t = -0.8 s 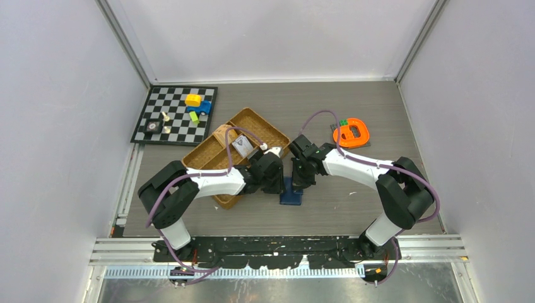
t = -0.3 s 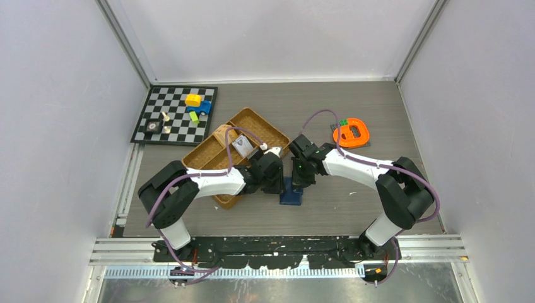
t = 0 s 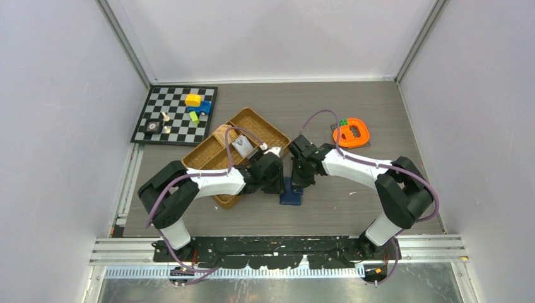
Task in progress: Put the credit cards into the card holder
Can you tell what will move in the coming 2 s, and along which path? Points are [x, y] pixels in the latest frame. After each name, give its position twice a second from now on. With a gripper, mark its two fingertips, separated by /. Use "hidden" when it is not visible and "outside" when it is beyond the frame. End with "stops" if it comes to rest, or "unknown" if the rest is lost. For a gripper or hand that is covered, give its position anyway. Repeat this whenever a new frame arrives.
robot's left gripper: [281, 190]/[284, 190] [280, 190]/[284, 190] [280, 190]/[284, 190] [269, 176]/[289, 181] [205, 140]/[231, 137]
robot's right gripper: [294, 188]/[294, 188] [293, 188]/[293, 188] [289, 188]/[289, 188] [293, 170]/[307, 172] [338, 138]/[355, 144]

